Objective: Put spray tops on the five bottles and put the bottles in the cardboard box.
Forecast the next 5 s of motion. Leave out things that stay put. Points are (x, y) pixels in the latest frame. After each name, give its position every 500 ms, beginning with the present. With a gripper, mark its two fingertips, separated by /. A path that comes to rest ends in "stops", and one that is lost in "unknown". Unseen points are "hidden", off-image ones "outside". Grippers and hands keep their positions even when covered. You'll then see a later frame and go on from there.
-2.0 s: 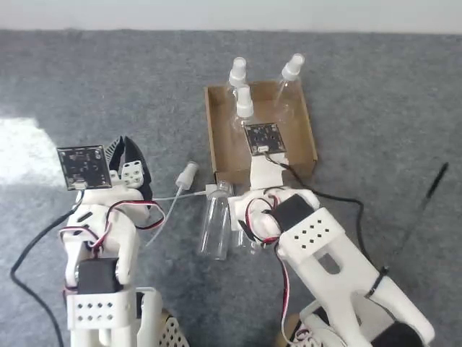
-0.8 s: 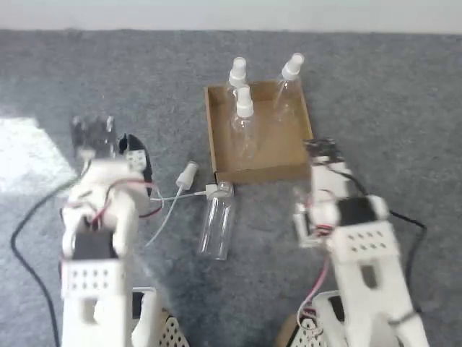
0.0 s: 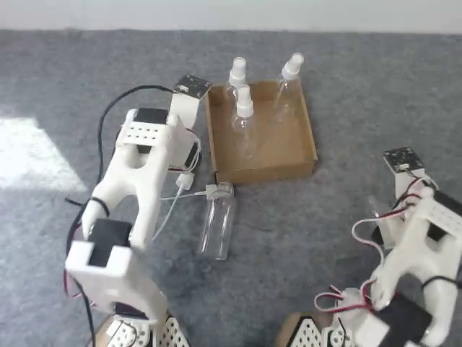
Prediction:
white spray top with tube: (178, 195) (168, 192) hidden (147, 202) (149, 209) (149, 210) (150, 211) (150, 212) (150, 212) (150, 212) (149, 205)
left gripper: (170, 168)/(191, 173) (169, 174)/(180, 178) (128, 129)/(139, 130) (147, 173)/(159, 176) (150, 179)/(161, 181) (150, 179)/(162, 181) (151, 181)/(162, 183) (151, 181)/(162, 184) (151, 181)/(162, 184) (151, 181)/(162, 184) (149, 173)/(161, 175)
right gripper: (377, 238)/(401, 225) (379, 238)/(404, 224) (379, 238)/(404, 224) (378, 227)/(405, 218) (379, 217)/(406, 214) (374, 218)/(406, 221) (382, 208)/(416, 213) (393, 200)/(425, 203) (398, 196)/(428, 198) (399, 194)/(428, 196) (383, 189)/(410, 188)

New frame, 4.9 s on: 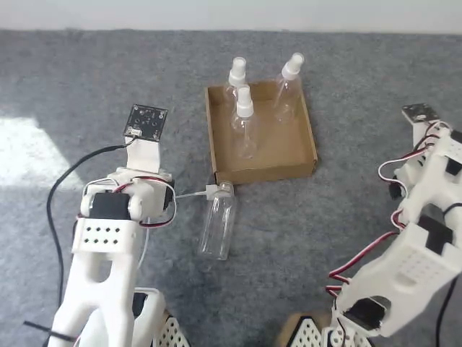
clear plastic bottle: hidden hidden (220, 197) (213, 200) (208, 202) (215, 197) (225, 196) (229, 195) stops
white spray top with tube: (150, 212) (143, 177) (136, 129) (134, 107) (153, 114) (183, 135) (209, 159) (213, 162) stops
left gripper: (151, 181)/(162, 184) (142, 139)/(156, 139) (114, 92)/(131, 86) (102, 70)/(120, 62) (126, 78)/(142, 70) (167, 105)/(183, 100) (197, 134)/(214, 132) (202, 138)/(219, 138) stops
right gripper: (393, 197)/(420, 197) (341, 154)/(368, 150) (241, 189)/(268, 171) (192, 205)/(219, 177) (185, 204)/(211, 175) (192, 199)/(219, 171) (200, 198)/(228, 171) (204, 197)/(230, 168) (204, 197)/(230, 168) (205, 196)/(230, 167) (208, 195)/(231, 165)

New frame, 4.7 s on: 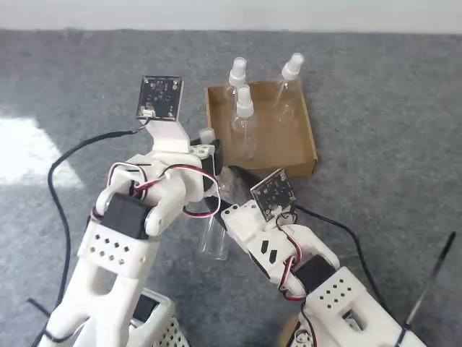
clear plastic bottle: (230, 194) (231, 192) (232, 191) (243, 172) (253, 152) (243, 137) (233, 149) (284, 136) (312, 116) (301, 108) (293, 117)
white spray top with tube: (212, 163) (213, 164) (213, 165) (230, 143) (247, 121) (236, 105) (226, 119) (286, 106) (318, 86) (307, 83) (299, 95)
left gripper: (201, 140)/(218, 140) (202, 142)/(219, 141) (203, 143)/(220, 143) (189, 146)/(211, 148) (176, 149)/(203, 152) (186, 154)/(224, 173) (199, 157)/(240, 188) (199, 158)/(238, 182) (170, 167)/(197, 179) (123, 181)/(129, 181) (124, 181)/(130, 181)
right gripper: (206, 196)/(230, 166) (210, 194)/(231, 164) (214, 193)/(232, 163) (222, 166)/(246, 142) (229, 139)/(261, 121) (217, 124)/(252, 108) (205, 140)/(243, 124) (260, 121)/(299, 113) (294, 97)/(330, 95) (287, 91)/(318, 90) (279, 102)/(308, 100)

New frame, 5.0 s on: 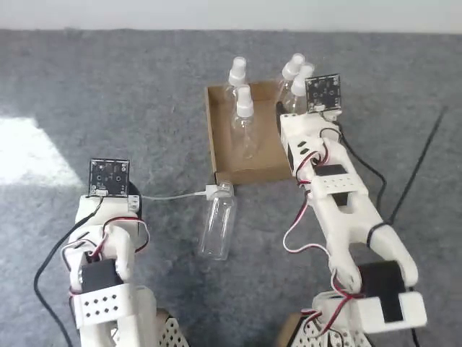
white spray top with tube: (299, 95) (298, 95) (297, 96) (297, 97) (299, 97) (312, 99) (311, 97) hidden (309, 93) stops
left gripper: (124, 181)/(130, 181) (124, 182)/(130, 182) (125, 183)/(130, 183) (125, 184)/(131, 184) (125, 184)/(131, 184) (125, 184)/(131, 184) (125, 184)/(131, 184) (125, 183)/(131, 183) (125, 182)/(131, 182) (110, 180)/(116, 180) (88, 167)/(96, 165)
right gripper: (279, 102)/(308, 100) (279, 102)/(307, 100) (279, 101)/(307, 100) (279, 101)/(306, 100) (279, 100)/(315, 99) (285, 97)/(325, 96) (275, 104)/(322, 98) (278, 88)/(328, 85) (254, 112)/(301, 99) (213, 187)/(255, 166) (197, 228)/(237, 212)

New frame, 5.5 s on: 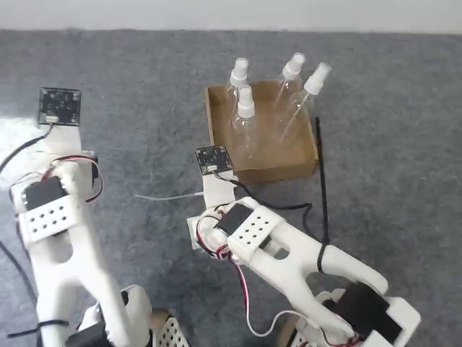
clear plastic bottle: hidden (217, 223) (292, 202) hidden (404, 226) stops
white spray top with tube: (198, 193) (196, 194) (196, 195) (196, 195) (196, 194) (196, 194) (196, 195) (191, 201) (181, 205) (171, 201) (161, 197)
left gripper: (82, 156)/(90, 154) (82, 156)/(90, 154) (121, 175)/(139, 179) (195, 190)/(206, 210) (204, 185)/(214, 202) (207, 185)/(217, 202) (206, 185)/(213, 199) (199, 192)/(206, 202) (186, 194)/(195, 201) (176, 187)/(187, 193) (166, 180)/(179, 185)
right gripper: (200, 233)/(233, 226) (201, 231)/(230, 226) (275, 222)/(309, 215) (375, 211)/(404, 213) (385, 217)/(412, 221) (385, 217)/(412, 221) (385, 217)/(412, 221) (385, 217)/(412, 221) (385, 217)/(413, 221) (388, 220)/(415, 218) (391, 222)/(418, 215)

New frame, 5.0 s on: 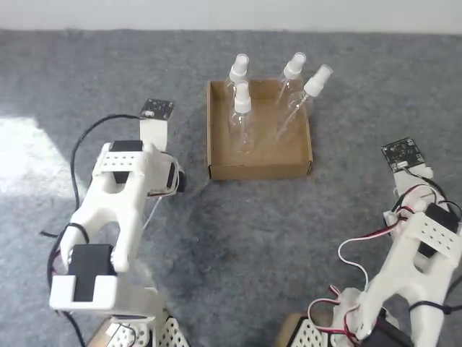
clear plastic bottle: (406, 223) hidden hidden hidden hidden (429, 235) hidden hidden (232, 179) (222, 187) (214, 191)
white spray top with tube: (161, 197) (153, 185) (145, 173) (146, 174) (157, 187) (157, 189) (157, 189) (157, 185) (131, 141) (134, 121) (147, 112)
left gripper: (166, 180)/(179, 185) (156, 166)/(169, 169) (147, 152)/(160, 154) (143, 136)/(157, 136) (153, 151)/(167, 150) (153, 153)/(168, 153) (153, 153)/(168, 153) (151, 147)/(166, 145) (110, 108)/(128, 101) (109, 87)/(127, 79) (123, 77)/(142, 69)
right gripper: (391, 222)/(418, 215) (394, 224)/(421, 215) (397, 225)/(424, 216) (406, 220)/(433, 211) (410, 220)/(437, 213) (406, 218)/(433, 214) (403, 215)/(430, 213) (363, 172)/(391, 169) (246, 184)/(273, 165) (206, 194)/(232, 170) (196, 197)/(222, 172)

